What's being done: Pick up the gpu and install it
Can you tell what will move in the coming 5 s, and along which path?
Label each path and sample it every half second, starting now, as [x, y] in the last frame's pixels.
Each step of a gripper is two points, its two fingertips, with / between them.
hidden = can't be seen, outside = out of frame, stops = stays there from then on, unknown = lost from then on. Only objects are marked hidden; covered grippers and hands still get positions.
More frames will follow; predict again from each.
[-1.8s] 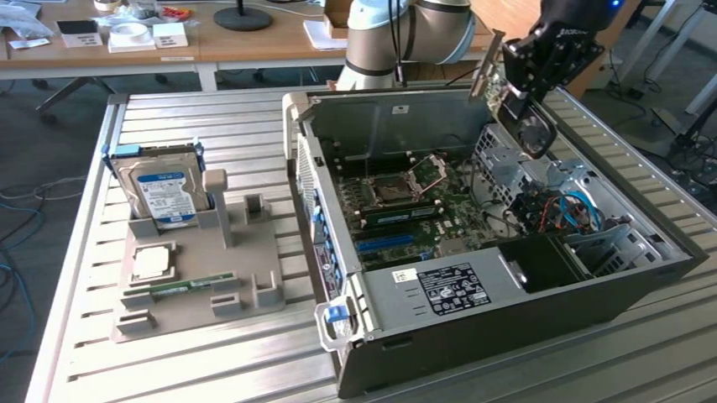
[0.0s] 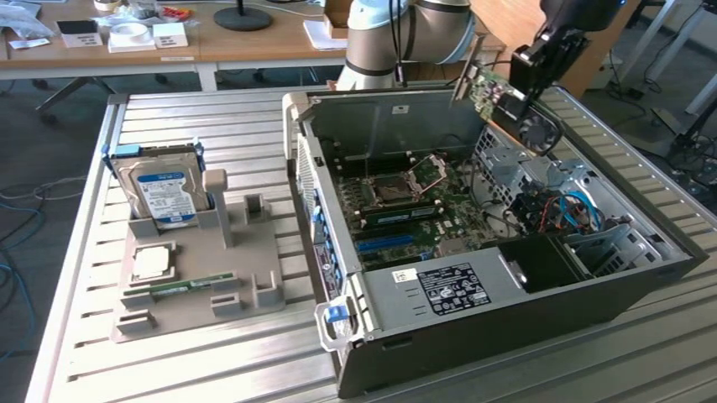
graphics card with black fan: [509, 105] [507, 106] [505, 106] [504, 107] [503, 108] [501, 108] [500, 109] stops

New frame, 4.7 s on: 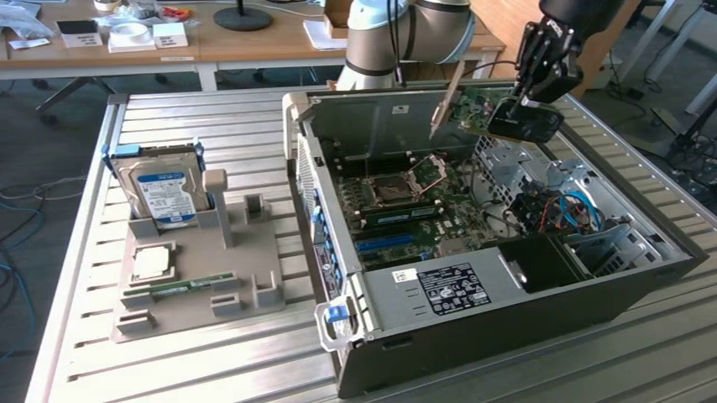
graphics card with black fan: [496, 112] [496, 113] [495, 114] [495, 115] [495, 116] [495, 117] [493, 119] [490, 120] [485, 120] [480, 121] [474, 122]
gripper: [512, 110]/[515, 118] [511, 111]/[515, 119] [511, 111]/[516, 119] [511, 112]/[516, 120] [511, 112]/[516, 120] [511, 114]/[517, 121] [508, 115]/[514, 123] [504, 115]/[510, 123] [499, 116]/[505, 124] [491, 117]/[497, 125] [482, 118]/[487, 126]

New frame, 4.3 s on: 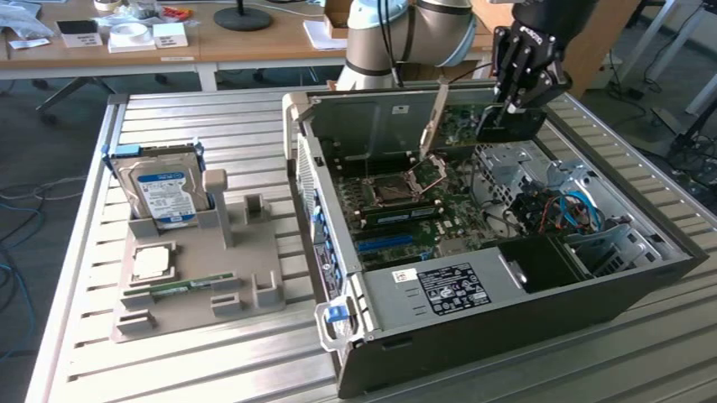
graphics card with black fan: [482, 121] [476, 122] [471, 123] [465, 123] [459, 124] [459, 124] [458, 124] [455, 131] [455, 131] [452, 132] [446, 134]
gripper: [495, 116]/[500, 124] [486, 117]/[491, 125] [477, 118]/[482, 126] [473, 118]/[478, 127] [473, 119]/[478, 127] [472, 119]/[477, 127] [472, 120]/[477, 128] [469, 126]/[474, 134] [469, 126]/[474, 134] [466, 127]/[470, 135] [458, 128]/[463, 137]

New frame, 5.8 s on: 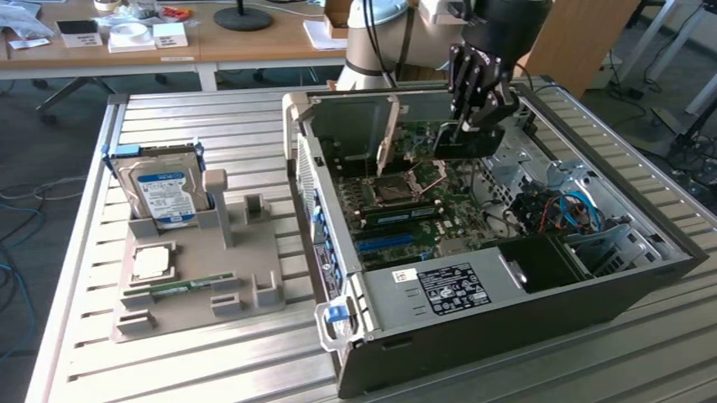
graphics card with black fan: [438, 138] [438, 140] [437, 141] [437, 143] [437, 146] [436, 148] [435, 150] [434, 152] [430, 158] [429, 161] [428, 165]
gripper: [453, 134]/[457, 142] [453, 134]/[457, 142] [453, 135]/[457, 144] [452, 138]/[457, 146] [451, 141]/[456, 149] [450, 144]/[455, 152] [450, 144]/[455, 152] [448, 147]/[453, 155] [445, 152]/[450, 160] stops

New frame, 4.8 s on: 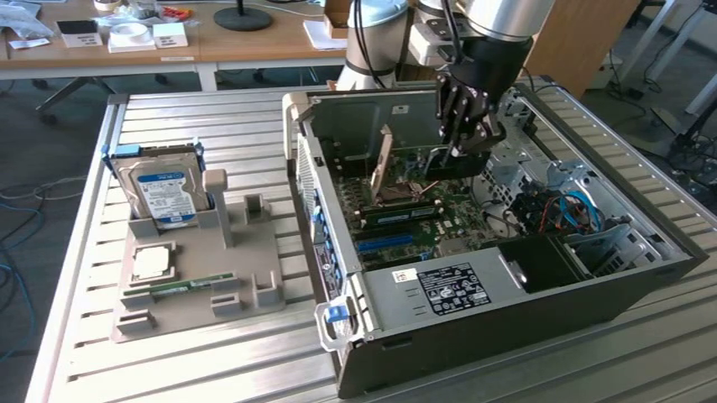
graphics card with black fan: [428, 163] [427, 167] [426, 170] [426, 172] [425, 173] [425, 176] [424, 178] [423, 179] [423, 180] stops
gripper: [442, 156]/[447, 165] [441, 158]/[446, 167] [440, 165]/[445, 173] [440, 165]/[445, 174] [440, 166]/[445, 175] [439, 168]/[444, 176] [439, 169]/[443, 178] [438, 172]/[443, 180] stops

